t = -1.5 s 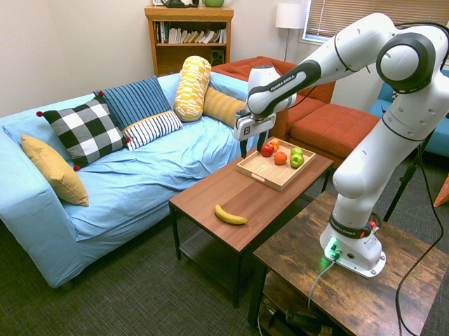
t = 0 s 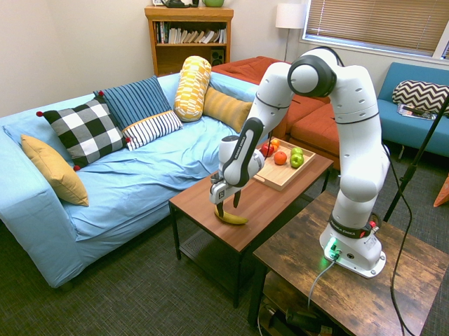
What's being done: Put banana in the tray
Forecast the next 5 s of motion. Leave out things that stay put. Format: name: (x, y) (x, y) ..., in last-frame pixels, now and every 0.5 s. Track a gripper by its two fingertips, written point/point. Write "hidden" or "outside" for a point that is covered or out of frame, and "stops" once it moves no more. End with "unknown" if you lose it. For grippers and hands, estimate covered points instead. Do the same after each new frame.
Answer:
yellow banana: (229, 217) (229, 217) (229, 217) (230, 217) (235, 192) (245, 163) (258, 158) (267, 159) (269, 167) (269, 171) (269, 171)
robot gripper: (222, 216)/(235, 207) (218, 222)/(232, 213) (219, 223)/(231, 215) (223, 223)/(229, 217) (227, 195)/(233, 190) (237, 165)/(244, 160) (251, 161)/(257, 156) (260, 161)/(266, 156) (263, 169)/(268, 165) (263, 173)/(269, 168) (260, 171)/(269, 167)

